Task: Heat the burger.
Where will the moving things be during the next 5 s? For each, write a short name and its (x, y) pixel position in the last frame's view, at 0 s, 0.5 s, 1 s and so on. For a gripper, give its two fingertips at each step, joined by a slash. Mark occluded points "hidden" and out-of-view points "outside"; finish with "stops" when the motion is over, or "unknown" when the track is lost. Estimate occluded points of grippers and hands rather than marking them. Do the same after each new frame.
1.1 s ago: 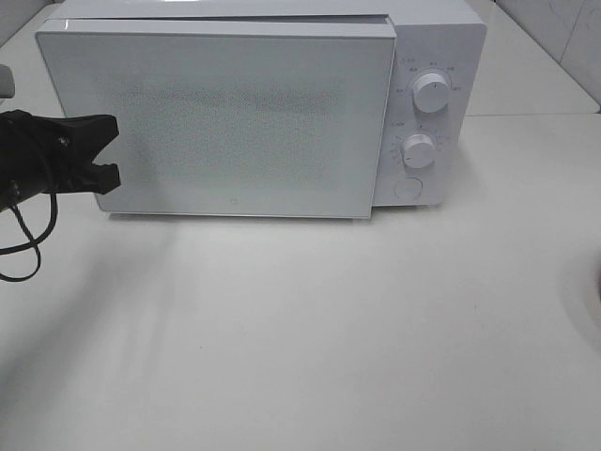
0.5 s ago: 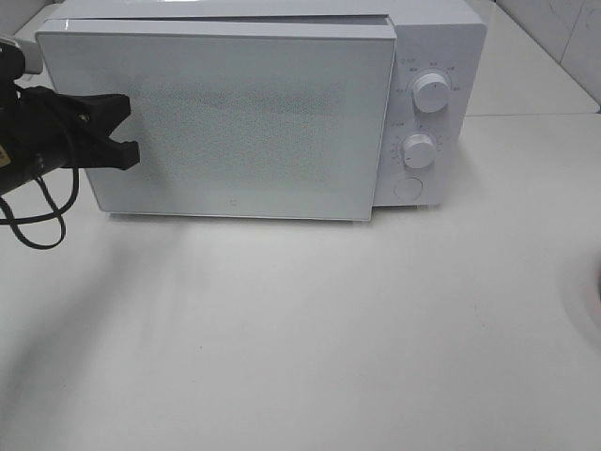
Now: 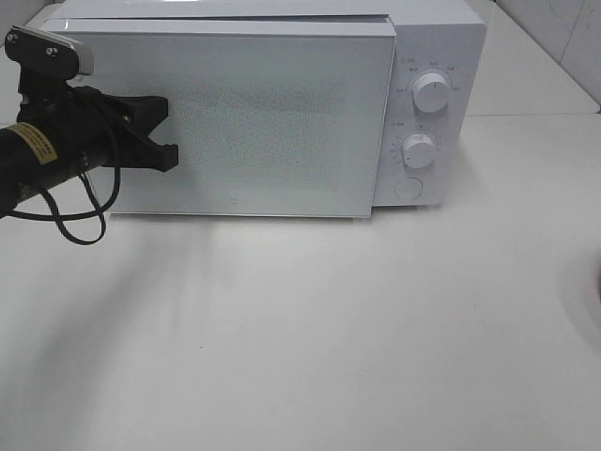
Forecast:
black robot gripper: (164, 100)/(167, 112) (213, 91)/(215, 102) (262, 74)/(264, 83) (291, 54)/(293, 64) outside outside outside (150, 199)/(162, 189) outside outside outside

